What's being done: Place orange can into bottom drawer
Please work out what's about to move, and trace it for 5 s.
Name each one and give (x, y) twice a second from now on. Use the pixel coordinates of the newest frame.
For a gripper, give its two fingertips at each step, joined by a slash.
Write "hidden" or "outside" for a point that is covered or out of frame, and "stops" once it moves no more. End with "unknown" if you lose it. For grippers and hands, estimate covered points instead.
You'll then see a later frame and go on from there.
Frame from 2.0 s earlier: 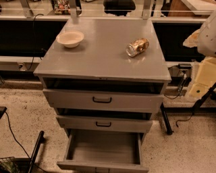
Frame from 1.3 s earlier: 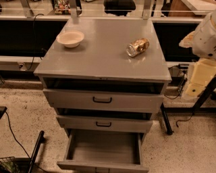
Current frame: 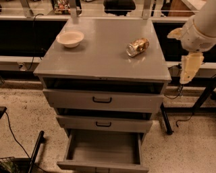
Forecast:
robot gripper with yellow fingers: (167, 36)/(182, 83) (143, 38)/(173, 76) (133, 40)/(169, 72) (130, 40)/(166, 70) (126, 38)/(164, 66) (124, 35)/(160, 60) (122, 28)/(155, 51) (125, 34)/(148, 53) (127, 39)/(146, 56) (129, 42)/(143, 57) (131, 44)/(141, 55)

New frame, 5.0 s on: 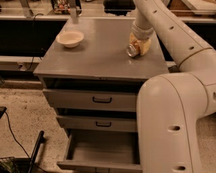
orange can: (138, 47) (137, 41) (136, 39) (144, 55) (153, 81) (152, 93) (151, 94) (148, 113) (150, 122) (146, 122) (136, 132)
robot gripper with yellow fingers: (131, 44)/(141, 55) (129, 39)/(140, 51) (127, 36)/(140, 49) (135, 50)/(149, 65) (146, 75)/(160, 93) (146, 86)/(158, 106) (146, 86)/(157, 107) (144, 106)/(151, 126) (145, 114)/(151, 133) (142, 115)/(147, 134) (134, 126)/(136, 143)

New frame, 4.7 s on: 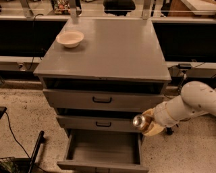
orange can: (143, 123) (133, 136) (129, 139) (128, 138) (125, 138) (125, 139) (124, 139) (124, 140) (124, 143) (123, 143) (123, 144)
robot gripper with yellow fingers: (140, 117)/(144, 135) (131, 130)/(131, 147) (128, 133)/(127, 149) (127, 132)/(125, 147) (124, 133)/(122, 147) (124, 134)/(122, 147) (124, 134)/(122, 147) (124, 135)/(121, 148) (124, 138)/(121, 151) stops

